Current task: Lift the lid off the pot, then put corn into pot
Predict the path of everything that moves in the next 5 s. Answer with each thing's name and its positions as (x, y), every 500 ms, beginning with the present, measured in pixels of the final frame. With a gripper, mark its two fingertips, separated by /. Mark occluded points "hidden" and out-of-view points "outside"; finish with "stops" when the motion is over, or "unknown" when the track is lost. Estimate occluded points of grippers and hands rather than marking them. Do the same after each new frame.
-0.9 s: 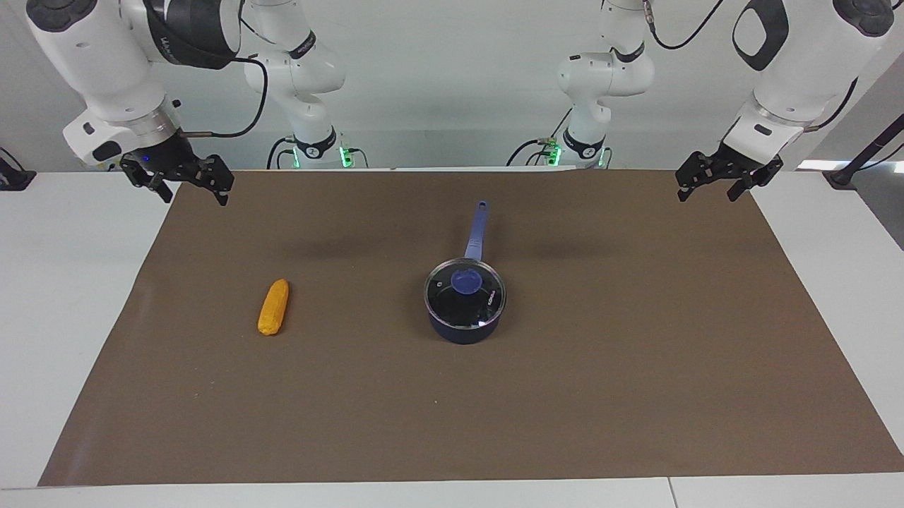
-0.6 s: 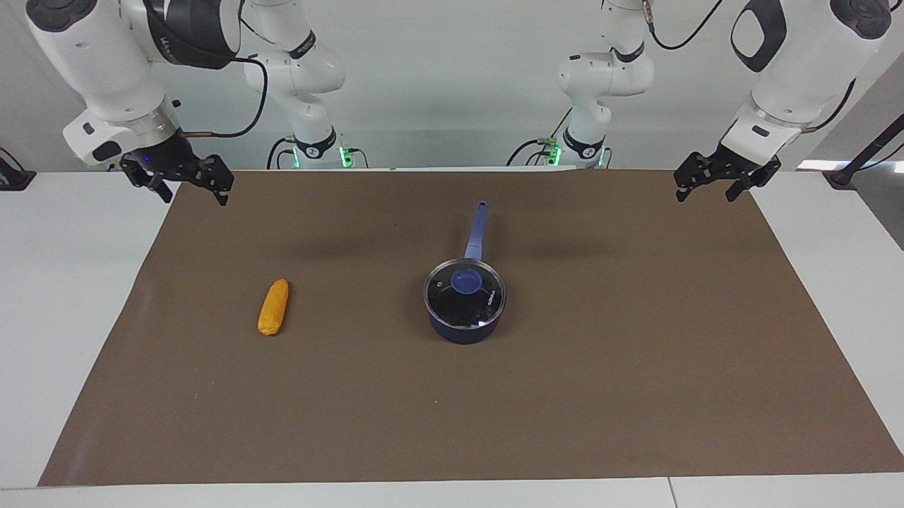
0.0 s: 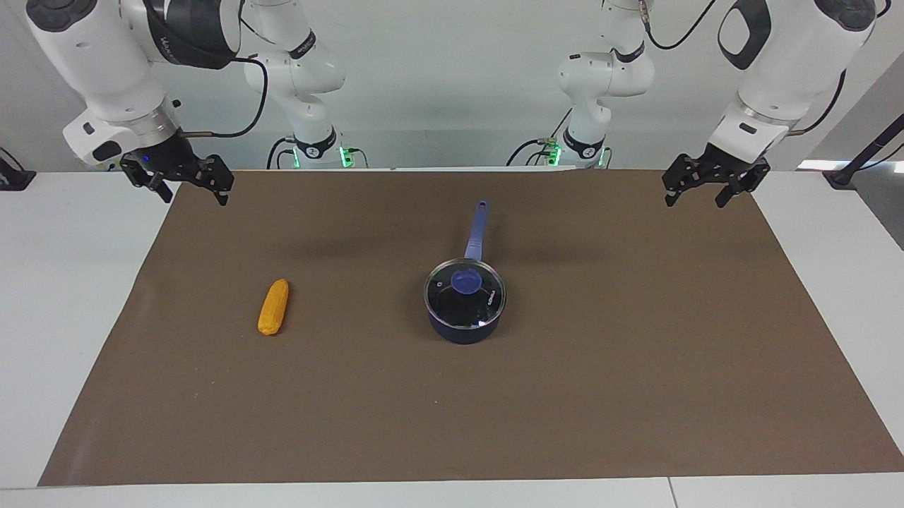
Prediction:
yellow corn cob: (274, 306) (274, 306) (274, 306) (274, 306) (274, 306) (274, 306) (273, 292) (276, 275) (287, 274) (304, 273) (343, 267)
glass lid with blue knob: (465, 292) (465, 292) (465, 292) (465, 292) (465, 292) (465, 292) (465, 292) (465, 292) (465, 292) (465, 291) (498, 266)
robot's left gripper: (671, 203)/(718, 204) (527, 249)/(573, 248) (462, 276)/(505, 275) (452, 282)/(494, 281) (447, 284)/(489, 283) (447, 286)/(489, 285) (444, 287)/(486, 287) (447, 290)/(485, 289) (450, 291)/(480, 290) (451, 290)/(480, 289) (483, 261)/(514, 258)
robot's right gripper: (171, 199)/(222, 202) (170, 199)/(222, 202) (174, 246)/(225, 247) (240, 287)/(283, 286) (255, 305)/(294, 305) (264, 310)/(289, 310) (260, 299)/(278, 299) (266, 274)/(285, 272) (280, 271)/(298, 269) (295, 270)/(314, 268) (332, 265)/(351, 262)

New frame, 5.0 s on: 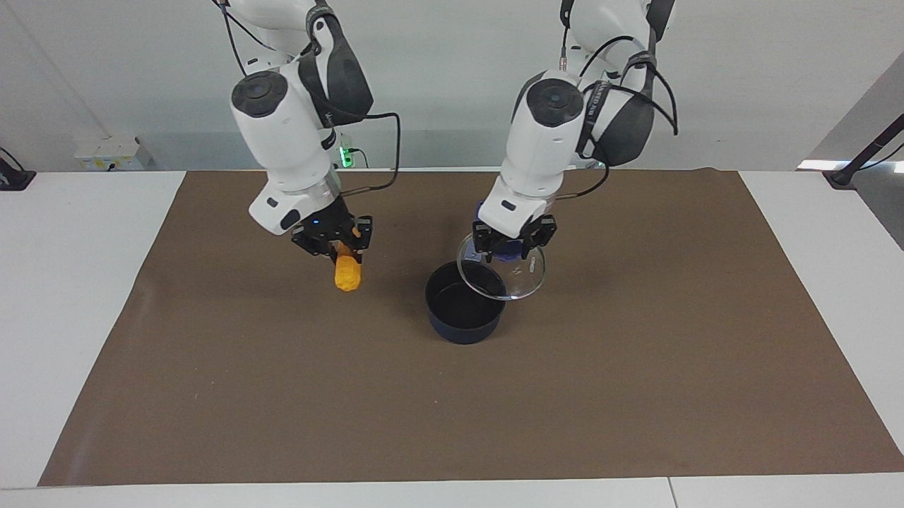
yellow corn cob: (346, 267) (444, 277) (478, 297) (468, 299) (465, 306) stops
glass lid with blue knob: (501, 264) (642, 280) (699, 297) (686, 301) stops
robot's left gripper: (491, 260)/(522, 257) (646, 277)/(677, 276) (696, 295)/(724, 296) (679, 300)/(705, 301) (675, 299)/(708, 301) (689, 294)/(730, 297) (715, 237)/(760, 240) (695, 188)/(740, 189) (682, 190)/(728, 190) stops
robot's right gripper: (339, 263)/(358, 261) (448, 268)/(466, 268) (470, 295)/(487, 295) (458, 298)/(475, 299) (441, 291)/(482, 293) (351, 263)/(398, 268) (217, 200)/(270, 201) (208, 188)/(260, 187) (195, 189)/(246, 190) (189, 196)/(239, 198) (179, 201)/(228, 204)

